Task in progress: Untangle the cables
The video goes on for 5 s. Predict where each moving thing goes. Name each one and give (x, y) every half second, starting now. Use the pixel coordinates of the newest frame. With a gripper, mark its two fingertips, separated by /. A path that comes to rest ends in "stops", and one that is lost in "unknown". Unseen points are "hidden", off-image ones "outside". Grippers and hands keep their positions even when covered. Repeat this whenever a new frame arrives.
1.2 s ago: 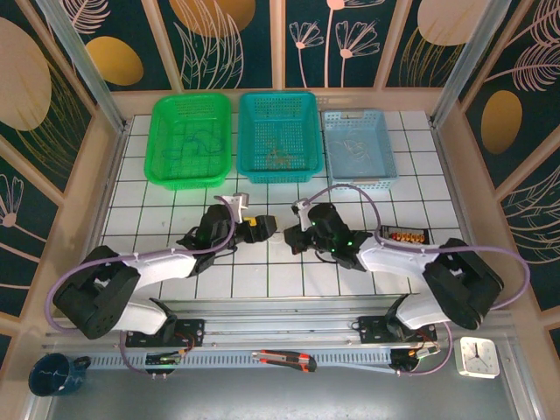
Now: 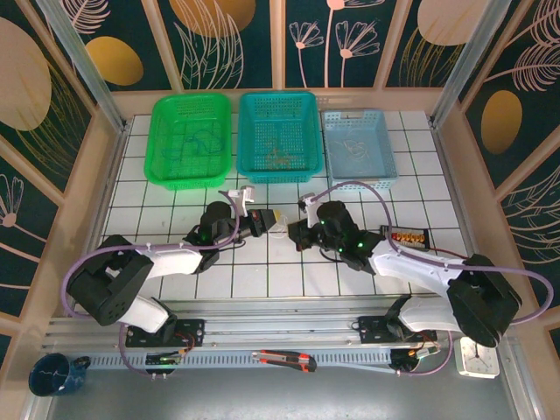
thin white cable: (280, 228) (307, 221) (327, 200) (340, 162) (356, 142) (358, 144) (360, 150) (361, 156) stops
robot's left gripper: (278, 213)/(278, 213) (259, 197)/(259, 197) (251, 199)/(251, 199) (247, 201)/(265, 199) (246, 202)/(265, 200) (244, 201)/(262, 199) (198, 186)/(224, 183) (131, 192)/(163, 179) (143, 204)/(174, 195) (150, 195)/(182, 191) (149, 190)/(180, 186)
robot's right gripper: (288, 227)/(288, 227) (324, 224)/(324, 224) (345, 201)/(345, 201) (352, 160)/(352, 160) (377, 137)/(378, 137) (362, 136)/(383, 147) (375, 149)/(402, 160) (393, 176)/(423, 189) (384, 192)/(414, 202) (381, 193)/(412, 199) (381, 186)/(411, 191)

